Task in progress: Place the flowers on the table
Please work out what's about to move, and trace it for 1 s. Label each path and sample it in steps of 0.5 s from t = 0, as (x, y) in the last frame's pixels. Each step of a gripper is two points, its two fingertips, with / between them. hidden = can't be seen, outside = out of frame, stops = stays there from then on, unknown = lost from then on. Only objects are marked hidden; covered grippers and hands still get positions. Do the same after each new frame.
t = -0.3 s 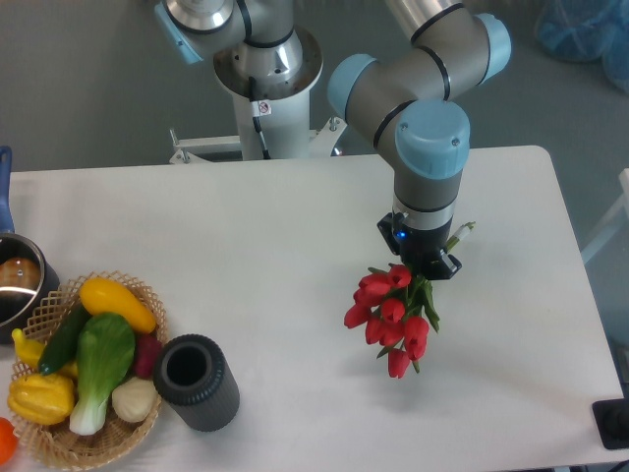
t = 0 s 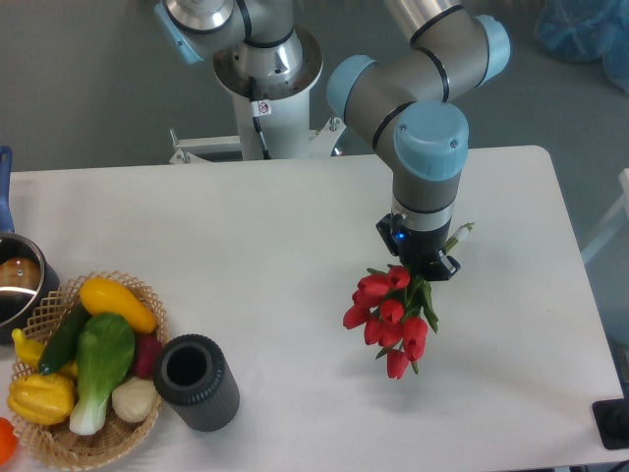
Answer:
bouquet of red tulips: (398, 308) (394, 311) (372, 331)
black robot gripper: (412, 273)/(425, 282) (408, 276)/(421, 285) (385, 283)/(411, 305)

